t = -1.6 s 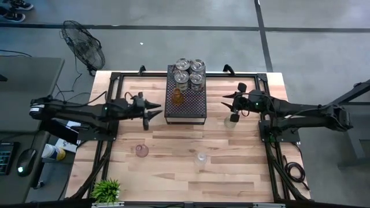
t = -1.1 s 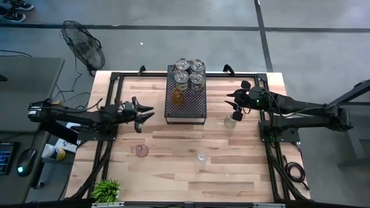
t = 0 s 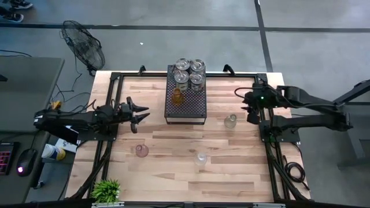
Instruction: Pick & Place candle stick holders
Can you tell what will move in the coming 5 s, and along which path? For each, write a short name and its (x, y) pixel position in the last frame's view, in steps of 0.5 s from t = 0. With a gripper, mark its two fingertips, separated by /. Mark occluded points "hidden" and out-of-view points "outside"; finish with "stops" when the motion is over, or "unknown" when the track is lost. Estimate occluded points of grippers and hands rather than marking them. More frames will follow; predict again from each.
robot's right gripper: (241, 108)/(241, 103) (239, 110)/(240, 105) (241, 111)/(241, 106) (238, 113)/(238, 108) (235, 113)/(236, 109) (233, 115)/(235, 111) (234, 115)/(236, 111) (233, 117)/(235, 113) (233, 118)/(234, 115) stops

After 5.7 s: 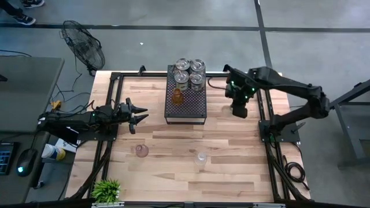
pale green glass candle holder: (228, 108) (215, 101) (202, 98) (197, 97) stops
robot's right gripper: (231, 108)/(232, 107) (218, 98)/(218, 97) (206, 96)/(206, 95) (200, 93)/(200, 93) (200, 94)/(200, 93) (200, 94)/(200, 94) (200, 93)/(200, 92) (197, 92)/(197, 90) (194, 91)/(194, 89) (199, 85)/(199, 83) (211, 89)/(211, 88)

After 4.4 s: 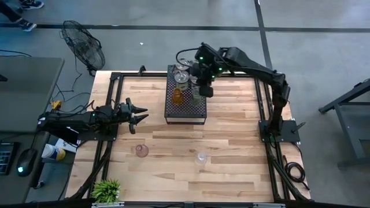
robot's right gripper: (196, 86)/(196, 84) (209, 86)/(209, 85) (219, 107)/(219, 106) (222, 126)/(222, 123) (222, 149)/(219, 143) (216, 163)/(213, 157) (206, 165)/(202, 158) (203, 163)/(200, 157) (205, 163)/(201, 157) (205, 159)/(203, 156) (205, 157)/(204, 156)

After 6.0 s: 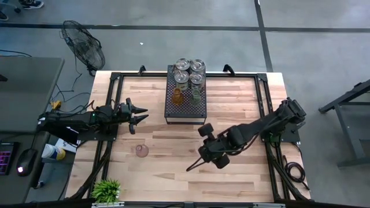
clear glass candle holder: (203, 152) (195, 134) (187, 116) (183, 106) (184, 106) (184, 106) (184, 105) stops
robot's right gripper: (205, 147)/(205, 147) (198, 126)/(198, 125) (191, 112)/(191, 111) (187, 106)/(187, 105) (187, 105)/(186, 104) (188, 104)/(187, 103) (189, 105)/(188, 103) (187, 103)/(186, 100) (187, 101)/(185, 96) (189, 101)/(187, 95) (201, 102)/(201, 96)

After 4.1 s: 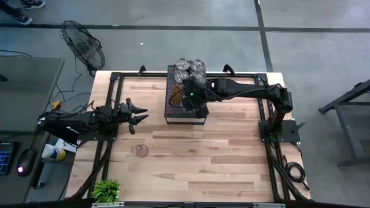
robot's right gripper: (187, 102)/(185, 96) (189, 100)/(188, 93) (202, 102)/(203, 97) (203, 102)/(203, 102) (204, 100)/(204, 100) (202, 97)/(202, 97) (209, 98)/(209, 98) (215, 105)/(215, 105) (216, 114)/(216, 114) (224, 120)/(224, 120) (228, 123)/(228, 123)

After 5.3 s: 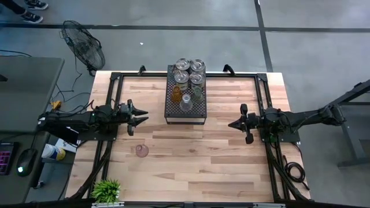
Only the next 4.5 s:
robot's left gripper: (148, 113)/(148, 118) (148, 114)/(148, 119) (148, 114)/(149, 118) (149, 113)/(150, 117) (149, 114)/(150, 118) (150, 113)/(151, 117) (142, 124)/(144, 127) (138, 133)/(141, 135) (137, 140)/(141, 143) (136, 141)/(140, 144)

